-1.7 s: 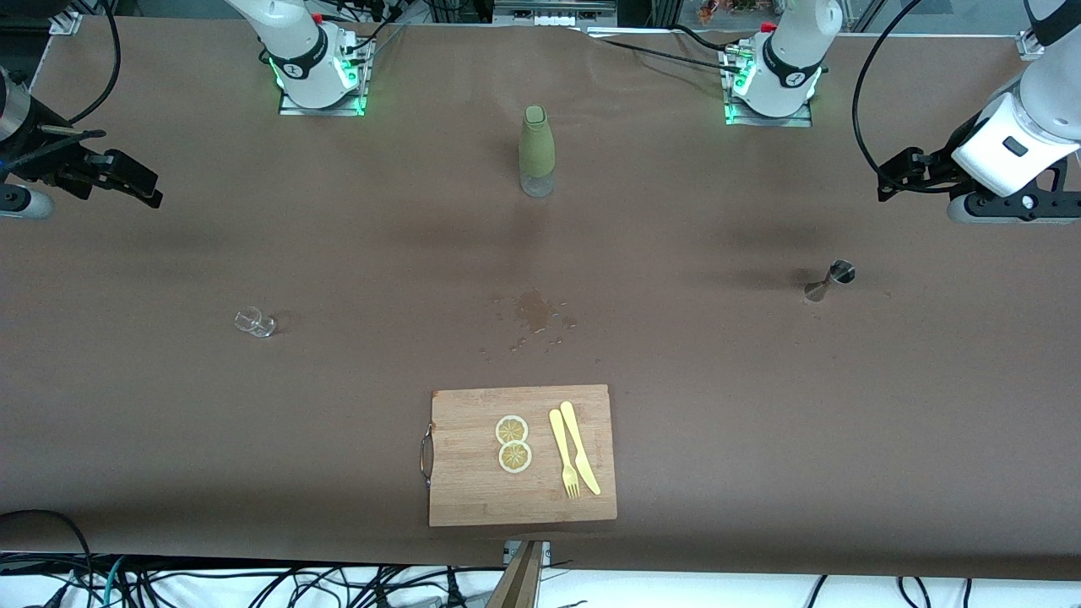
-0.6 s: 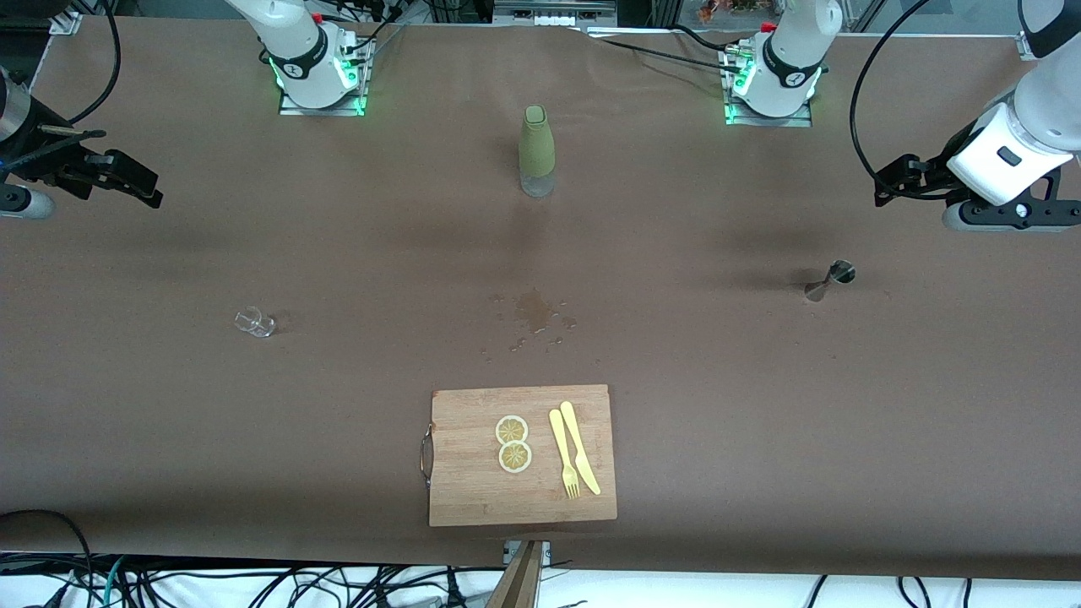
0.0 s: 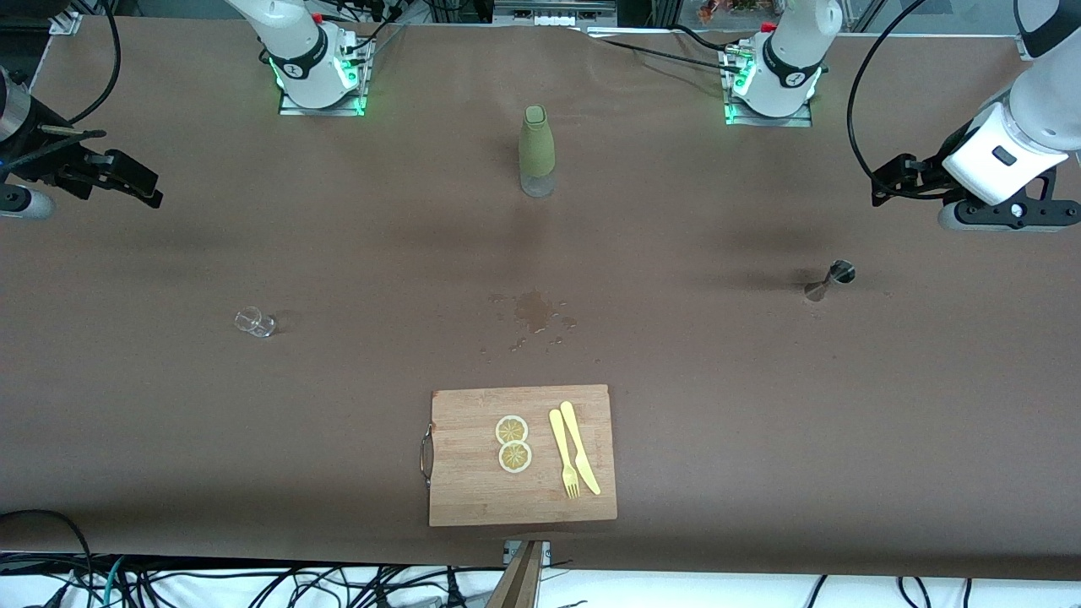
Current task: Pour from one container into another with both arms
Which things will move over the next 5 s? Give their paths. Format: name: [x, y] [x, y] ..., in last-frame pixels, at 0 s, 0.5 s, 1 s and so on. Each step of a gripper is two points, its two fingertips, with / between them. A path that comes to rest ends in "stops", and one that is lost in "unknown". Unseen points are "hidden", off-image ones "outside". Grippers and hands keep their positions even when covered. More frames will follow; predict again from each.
robot's left gripper: [876, 199]/[941, 200] [873, 198]/[938, 200] [889, 197]/[952, 196] [886, 197]/[947, 197] [897, 196]/[958, 197] [961, 186]/[1020, 192] [1013, 179]/[1067, 196] [1030, 172]/[1074, 201] [998, 203]/[1019, 243] [969, 222]/[980, 265] [936, 238]/[941, 285]
robot's right gripper: [90, 194]/[155, 202] [90, 194]/[155, 202] [90, 194]/[156, 202] [90, 194]/[156, 202] [99, 194]/[164, 201] [121, 206]/[186, 204] [106, 234]/[165, 206] [103, 253]/[150, 211] [126, 276]/[152, 228] [149, 303]/[162, 253] [192, 325]/[201, 279]

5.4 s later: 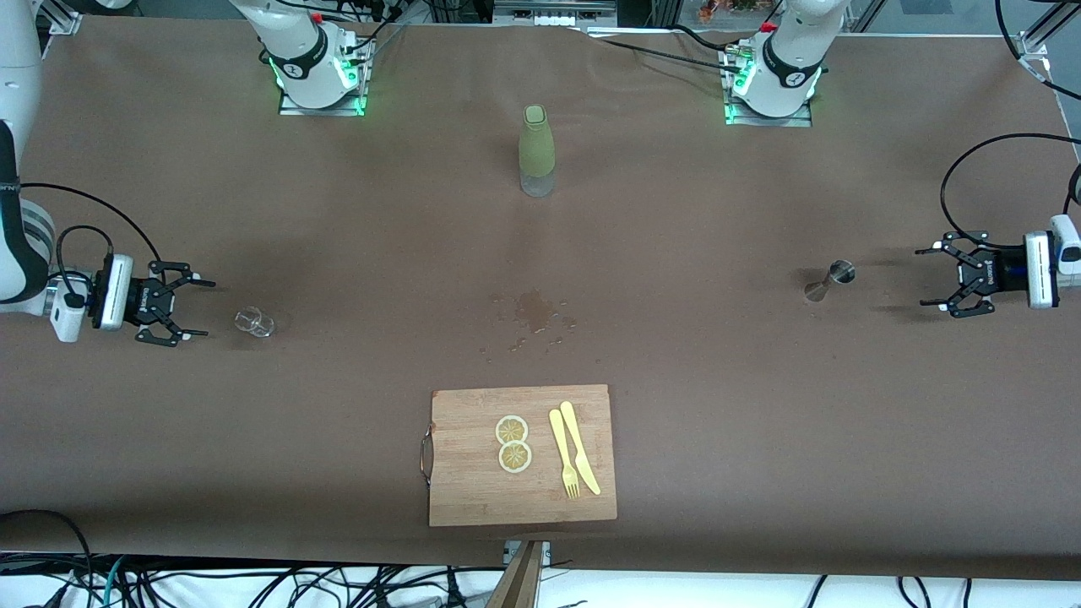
small clear glass cup: [255, 323] [255, 323] [255, 323] [255, 323] [255, 323] [255, 323] [257, 326] [262, 329] [266, 332] [275, 337] [285, 342]
robot's left gripper: [916, 256]/[921, 302] [893, 261]/[897, 307] [872, 266]/[876, 311] [840, 251]/[843, 293] [827, 254]/[833, 296] [820, 263]/[827, 305] [812, 266]/[820, 308] [795, 269]/[803, 310] [790, 277]/[795, 302] [791, 287]/[792, 291] [792, 285]/[793, 289]
robot's right gripper: [206, 331]/[213, 286] [222, 337]/[226, 293] [241, 344]/[243, 300] [250, 345]/[252, 302] [258, 345]/[258, 303] [263, 339]/[264, 312] [264, 340]/[264, 317] [267, 343]/[267, 320] [273, 344]/[273, 321] [284, 350]/[284, 326] [292, 355]/[292, 331]

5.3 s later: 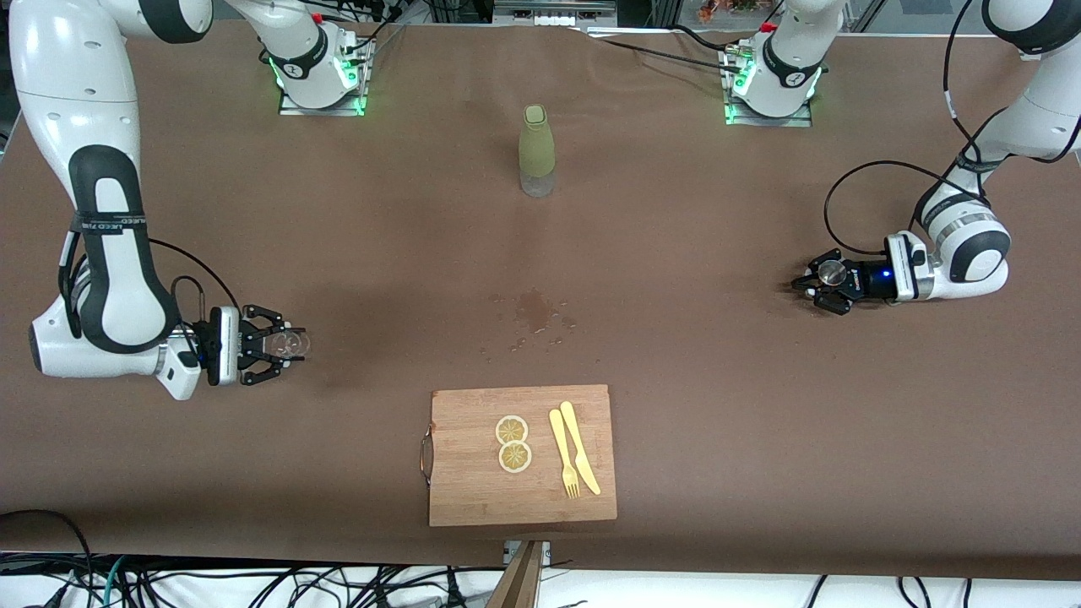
small clear glass cup: [290, 345] [307, 345] [327, 345] [357, 348] [388, 335] [420, 323] [458, 306] hidden hidden hidden hidden
metal jigger: [819, 282] [802, 291] [744, 303] [670, 311] [627, 308] [584, 305] [546, 309] [528, 315] [521, 317] [516, 319] [513, 320]
robot's left gripper: [792, 284]/[792, 288] [771, 293]/[771, 297] [711, 305]/[711, 309] [640, 314]/[641, 318] [578, 306]/[579, 310] [553, 310]/[555, 314] [517, 317]/[518, 321] [501, 323]/[503, 328] [494, 329]/[495, 333] [489, 332]/[491, 336] [484, 331]/[486, 335]
robot's right gripper: [300, 356]/[301, 332] [316, 356]/[317, 331] [338, 355]/[339, 330] [366, 361]/[370, 335] [391, 360]/[400, 335] [417, 348]/[429, 324] [437, 332]/[448, 308] [450, 318]/[461, 295] [452, 314]/[462, 290] [450, 312]/[459, 288] [446, 325]/[455, 301]

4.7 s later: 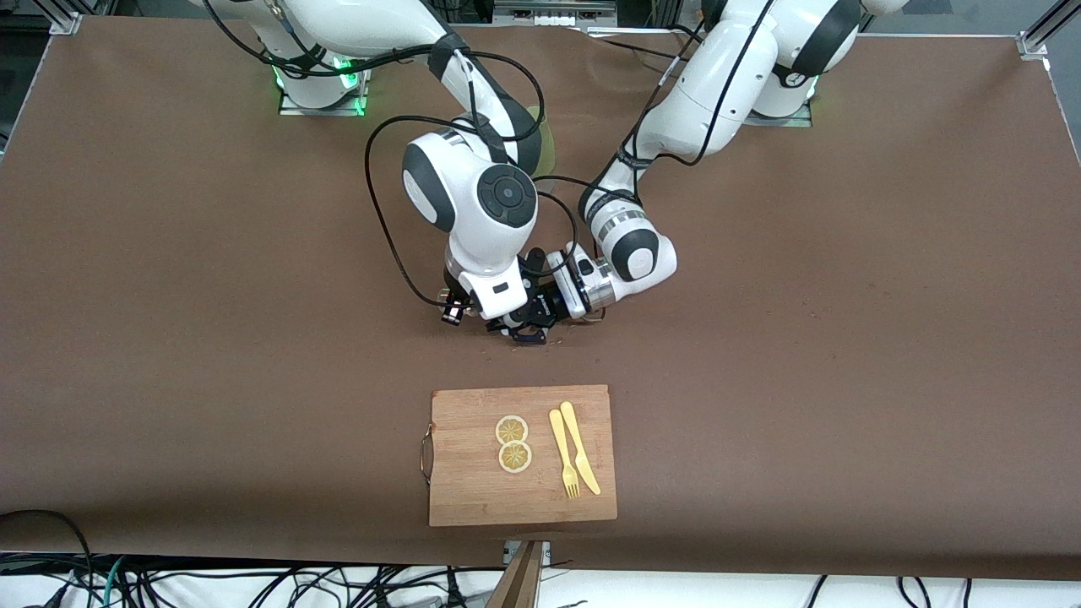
small clear glass cup: hidden hidden hidden [488, 310] [488, 311] [487, 312] [486, 313] [486, 314] [486, 312] hidden [370, 355]
metal jigger: [513, 319] [512, 321] [511, 321] [508, 321] [506, 321] [504, 322] [503, 323] [503, 323] [504, 325] [511, 337] [540, 359]
robot's left gripper: [485, 330]/[487, 334] [484, 332]/[485, 336] [483, 332]/[485, 336] [481, 331]/[482, 335] [478, 330]/[480, 334] [475, 332]/[477, 335] [474, 332]/[476, 335] [474, 331]/[476, 335] [474, 332]/[476, 335] [488, 351]/[490, 355] [509, 371]/[511, 375]
robot's right gripper: [449, 317]/[458, 294] [448, 325]/[456, 302] [455, 321]/[461, 299] [461, 320]/[465, 298] [459, 322]/[463, 300] [457, 324]/[460, 302] [457, 325]/[458, 303] [458, 324]/[459, 303] [459, 324]/[463, 301] [449, 338]/[457, 313] [391, 363]/[402, 337]

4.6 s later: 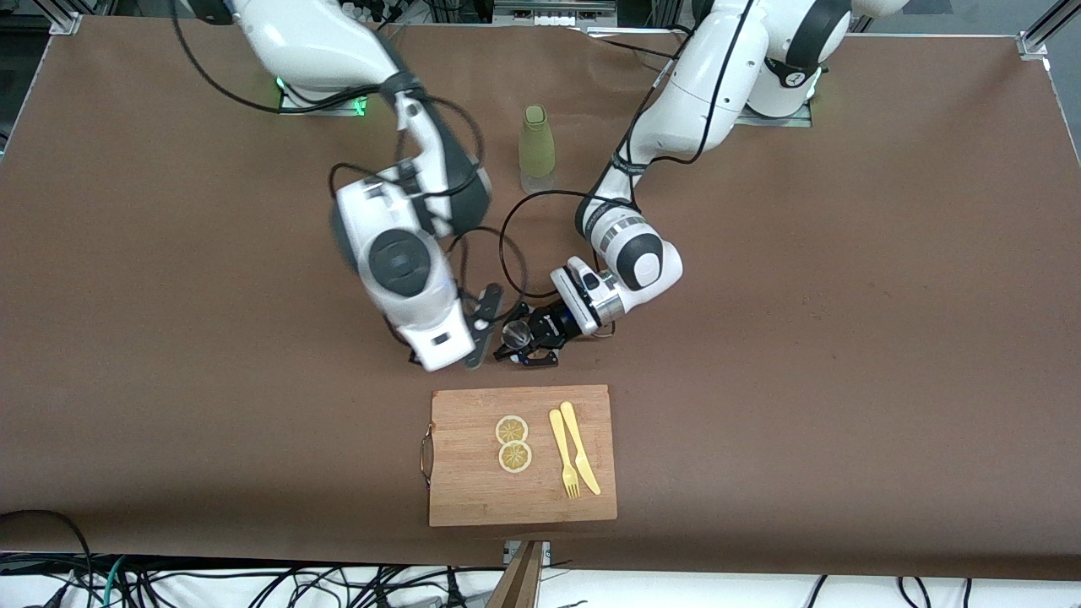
small clear glass cup: hidden [370, 355] [307, 343] [267, 332] stops
metal jigger: [515, 343] [549, 364] [597, 365] [647, 348] [705, 329] [764, 313] [805, 303] [824, 297] stops
robot's left gripper: [493, 357]/[496, 361] [521, 379]/[524, 383] [564, 381]/[566, 385] [619, 362]/[621, 366] [672, 335]/[673, 339] [733, 317]/[734, 321] [775, 299]/[775, 304] [791, 297]/[791, 301] [794, 294]/[794, 298] stops
robot's right gripper: [436, 346]/[446, 320] [375, 364]/[385, 338] [311, 362]/[318, 334] [267, 345]/[271, 320] [276, 343]/[279, 319] [280, 347]/[284, 325] [274, 356]/[281, 323] [237, 366]/[250, 322] [199, 337]/[222, 291] [217, 309]/[259, 272] [222, 256]/[279, 244]

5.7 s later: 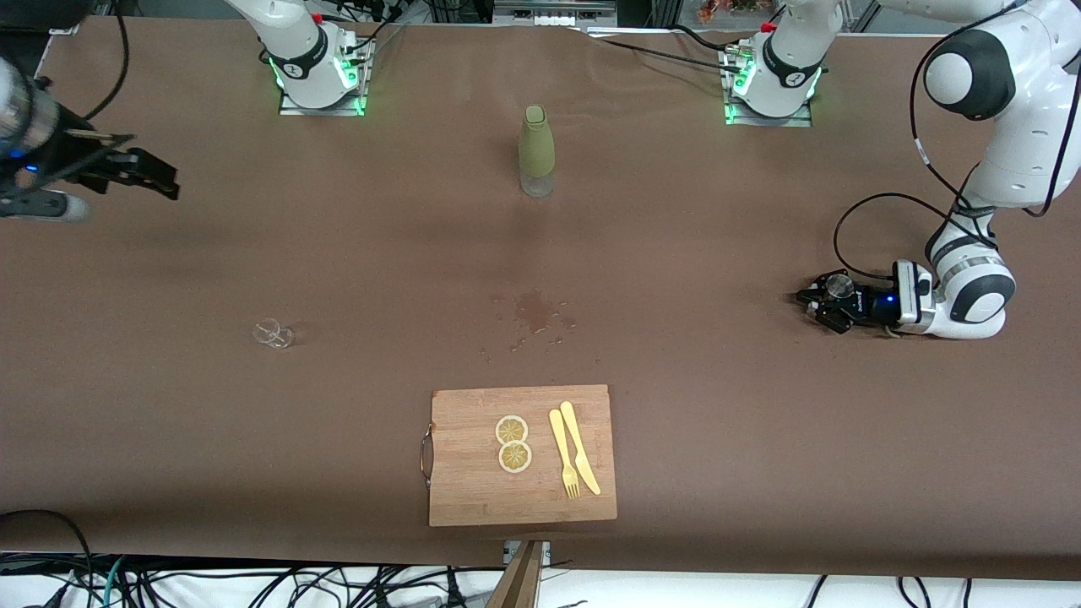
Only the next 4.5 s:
robot's left gripper: [796, 295]/[796, 298] [796, 289]/[797, 303] [807, 279]/[809, 318] [841, 281]/[841, 320] [889, 289]/[885, 330] [931, 296]/[929, 347] [936, 282]/[946, 336] [909, 254]/[937, 301] [887, 240]/[936, 265] [881, 228]/[940, 243]
robot's right gripper: [109, 188]/[175, 194] [75, 183]/[142, 191] [77, 184]/[145, 192] [83, 185]/[149, 191] stops

